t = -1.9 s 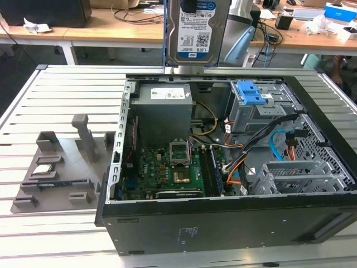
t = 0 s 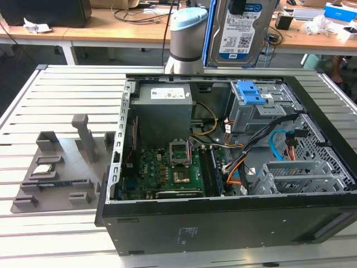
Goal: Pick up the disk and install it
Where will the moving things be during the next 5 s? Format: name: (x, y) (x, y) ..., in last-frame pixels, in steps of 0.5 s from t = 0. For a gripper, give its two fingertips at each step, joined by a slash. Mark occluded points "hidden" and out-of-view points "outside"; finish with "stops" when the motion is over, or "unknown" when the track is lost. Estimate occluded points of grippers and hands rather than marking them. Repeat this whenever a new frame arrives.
hard disk in blue caddy: (238, 25) (246, 25) (250, 25) (253, 26) (255, 28) (258, 32) (259, 33) (261, 35) (263, 38) (264, 40) (266, 41)
black robot gripper: (236, 13)/(234, 6) (244, 14)/(242, 6) (248, 14)/(246, 7) (251, 16)/(248, 8) (253, 18)/(250, 10) (256, 22)/(253, 14) (258, 24)/(254, 16) (259, 26)/(256, 18) (261, 29)/(257, 20) (262, 31)/(259, 22) (264, 33)/(260, 24)

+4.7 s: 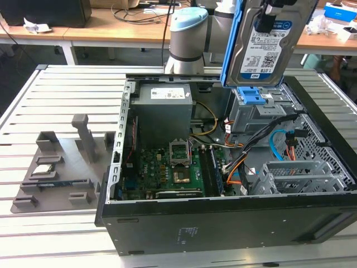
hard disk in blue caddy: (265, 40) (267, 42) (268, 44) (270, 46) (272, 47) (273, 49) (276, 52) (278, 54) (280, 56) (282, 60) (285, 64)
black robot gripper: (263, 32)/(259, 23) (264, 34)/(261, 25) (266, 36)/(262, 27) (267, 38)/(264, 29) (269, 40)/(265, 31) (271, 43)/(267, 33) (272, 46)/(269, 36) (274, 49)/(270, 39) (276, 51)/(272, 41) (279, 56)/(275, 46) (283, 61)/(279, 50)

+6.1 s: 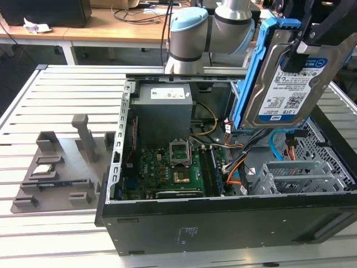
hard disk in blue caddy: (292, 74) (297, 80) (302, 89) (312, 92) (319, 96) (323, 100) (327, 105) (331, 110) (335, 115) (334, 119) (334, 123)
black robot gripper: (291, 71)/(286, 60) (297, 79)/(292, 68) (303, 88)/(298, 76) (314, 92)/(308, 80) (321, 96)/(315, 84) (326, 101)/(320, 89) (331, 106)/(324, 94) (335, 112)/(329, 99) (339, 116)/(332, 104) (339, 121)/(332, 109) (339, 126)/(332, 114)

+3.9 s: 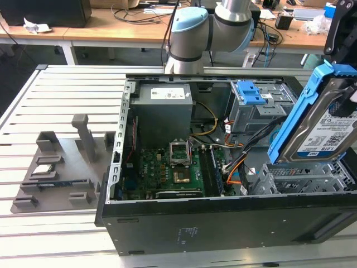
hard disk in blue caddy: (335, 114) (334, 118) (334, 122) (333, 127) (333, 130) (334, 132) (333, 133) (331, 134) (330, 134) stops
black robot gripper: (339, 116)/(332, 103) (339, 120)/(332, 108) (339, 125)/(332, 113) (339, 129)/(332, 117) (339, 133)/(333, 122) (340, 135)/(334, 123) (339, 136)/(332, 124) (336, 137)/(330, 125) (335, 137)/(329, 125) stops

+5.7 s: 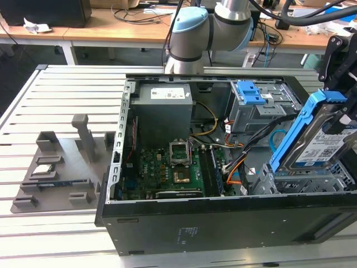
hard disk in blue caddy: (327, 131) (325, 133) (323, 136) (322, 139) (320, 142) (318, 144) (317, 146) (316, 147) (315, 149) (313, 151) (312, 154)
black robot gripper: (332, 133)/(326, 122) (330, 135)/(324, 124) (328, 138)/(322, 127) (325, 141)/(320, 130) (323, 144)/(318, 132) (322, 146)/(316, 135) (320, 147)/(315, 136) (319, 149)/(313, 138) (318, 151)/(312, 140) (316, 153)/(311, 142) (314, 155)/(309, 145)

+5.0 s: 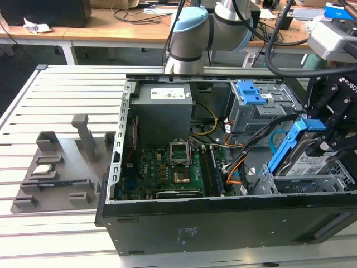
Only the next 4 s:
hard disk in blue caddy: (312, 154) (293, 177) (289, 182) stops
black robot gripper: (314, 155)/(309, 145) (314, 157)/(304, 139) (313, 155)/(303, 140) (310, 150)/(306, 145) (310, 150)/(306, 145) (310, 150)/(306, 145) (314, 147)/(311, 143) (320, 146)/(316, 142) (324, 146)/(320, 141)

